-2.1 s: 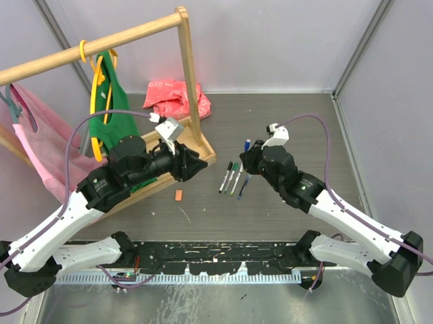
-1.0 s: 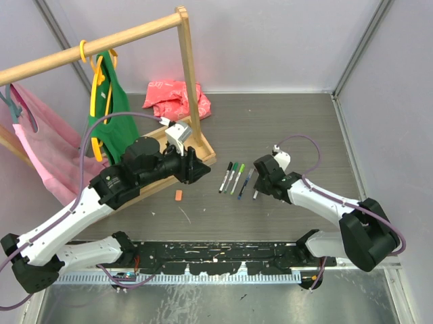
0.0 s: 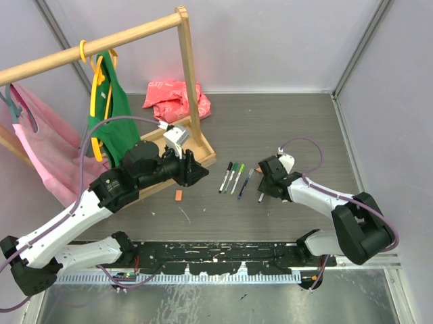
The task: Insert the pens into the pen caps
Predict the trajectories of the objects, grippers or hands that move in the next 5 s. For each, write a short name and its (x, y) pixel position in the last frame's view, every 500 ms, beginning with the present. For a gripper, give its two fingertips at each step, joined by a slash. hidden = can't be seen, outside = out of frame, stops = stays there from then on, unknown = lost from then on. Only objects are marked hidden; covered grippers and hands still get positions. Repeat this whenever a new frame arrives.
grey highlighter with orange tip: (268, 170) (268, 170) (268, 170) (268, 170) (268, 170) (269, 170) (269, 169) (270, 168) (271, 168) (275, 164) (272, 146)
robot's left gripper: (202, 166)/(209, 171) (202, 166)/(209, 170) (201, 166)/(208, 171) (199, 168)/(207, 173) (197, 171)/(204, 176) (196, 172)/(203, 177) (196, 172)/(203, 177) (196, 172)/(203, 177) (197, 172)/(204, 177) (197, 171)/(205, 176) (194, 164)/(203, 168)
robot's right gripper: (263, 188)/(269, 190) (264, 176)/(273, 179) (260, 163)/(270, 162) (262, 173)/(276, 167) (260, 174)/(274, 166) (261, 175)/(274, 167) (265, 172)/(278, 166) (267, 168)/(278, 165) (268, 166)/(274, 165) (272, 163)/(278, 162) (276, 134)/(283, 135)

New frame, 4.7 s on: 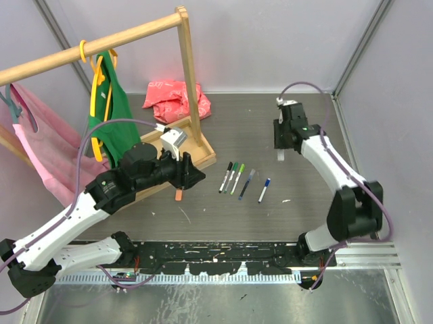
grey highlighter with orange tip: (281, 149) (266, 144) (240, 148) (216, 153) (207, 153) (204, 154) (203, 154) (203, 154) (212, 154) (229, 157) (244, 163)
robot's left gripper: (197, 169)/(205, 174) (191, 159)/(201, 163) (195, 159)/(205, 163) (200, 158)/(210, 162) (202, 158)/(211, 161) (207, 159)/(210, 160) (205, 158)/(208, 159) (206, 159)/(209, 161) (205, 158)/(211, 161) (191, 161)/(200, 163) (181, 174)/(191, 174)
robot's right gripper: (277, 144)/(284, 144) (273, 138)/(279, 139) (234, 144)/(240, 145) (213, 145)/(218, 146) (202, 151)/(207, 151) (201, 150)/(206, 150) (198, 148)/(203, 149) (195, 147)/(202, 148) (197, 147)/(202, 148) (232, 144)/(237, 145) (242, 154)/(248, 155)

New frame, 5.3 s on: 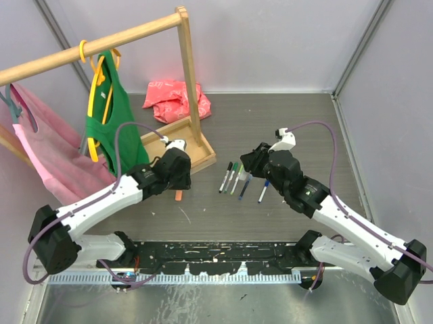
grey highlighter with orange tip: (246, 166) (245, 167) (245, 168) (249, 168) (263, 166) (279, 162) (280, 163) (275, 162) (267, 162) (243, 159) (219, 158)
orange pen cap: (179, 195) hidden hidden (179, 194) hidden hidden hidden hidden (233, 210) stops
robot's left gripper: (180, 181)/(189, 181) (173, 197)/(183, 197) (174, 195)/(183, 195) (178, 194)/(183, 194) (213, 192)/(218, 194) (231, 208)/(235, 210) (232, 208)/(237, 211) (232, 200)/(241, 205) (222, 178)/(234, 185) (210, 168)/(224, 175) (204, 166)/(219, 172)
robot's right gripper: (242, 157)/(248, 158) (241, 159)/(247, 160) (241, 160)/(246, 161) (241, 159)/(247, 160) (260, 153)/(266, 154) (276, 151)/(282, 153) (278, 152)/(284, 154) (278, 152)/(284, 154) (269, 153)/(275, 155) (230, 149)/(236, 150) (212, 151)/(216, 151)

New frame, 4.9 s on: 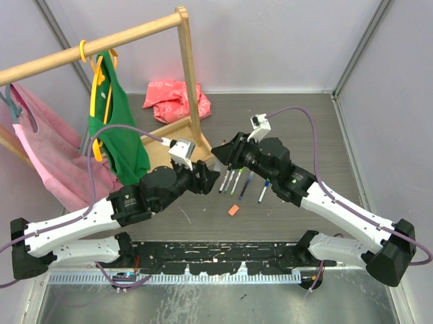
grey highlighter with orange tip: (220, 157) (213, 160) (210, 160) (209, 160) (201, 158) (191, 156) (183, 156) (176, 156) stops
robot's left gripper: (204, 166)/(219, 172) (205, 164)/(217, 168) (207, 162)/(215, 165) (210, 162)/(213, 163) (198, 154)/(201, 155) (192, 159)/(195, 160) (190, 160)/(193, 161) (179, 160)/(182, 161) stops
robot's right gripper: (213, 150)/(218, 150) (204, 153)/(209, 153) (201, 155)/(206, 155) (200, 153)/(205, 153) (217, 149)/(226, 148) (236, 170)/(249, 174) (227, 196)/(242, 195) (227, 213)/(237, 201) (227, 216)/(233, 202) (230, 218)/(234, 201) (231, 218)/(234, 203)

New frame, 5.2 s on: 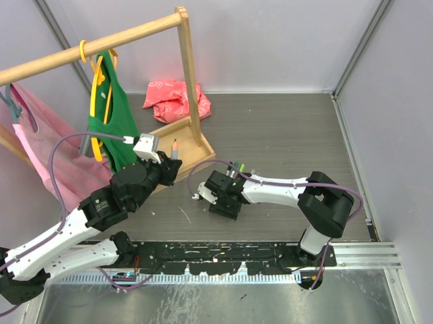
robot's right gripper: (231, 216)/(234, 205) (224, 215)/(229, 205) (219, 207)/(229, 202) (221, 202)/(233, 201) (223, 206)/(234, 205) (222, 207)/(238, 204) (221, 210)/(234, 200) (222, 214)/(230, 202) (222, 212)/(227, 203) stops

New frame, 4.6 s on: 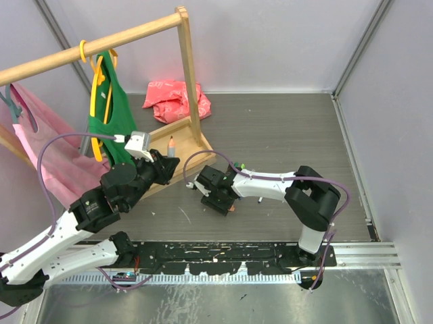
grey highlighter with orange tip: (170, 153) (172, 153) (172, 154) (183, 156) (197, 159) (205, 157) stops
orange pen cap: (230, 208) (229, 209) hidden hidden (238, 131) (231, 129) (222, 132) (218, 133) stops
robot's left gripper: (175, 157)/(178, 158) (175, 158)/(179, 158) (176, 158)/(179, 158) (186, 161)/(189, 162) (199, 162)/(202, 164) (208, 161)/(211, 163) stops
robot's right gripper: (224, 212)/(229, 203) (226, 210)/(229, 205) (227, 192)/(231, 187) (232, 161)/(238, 159) (236, 129)/(241, 131) (230, 125)/(234, 128) (218, 131)/(223, 134) (215, 130)/(220, 132) stops

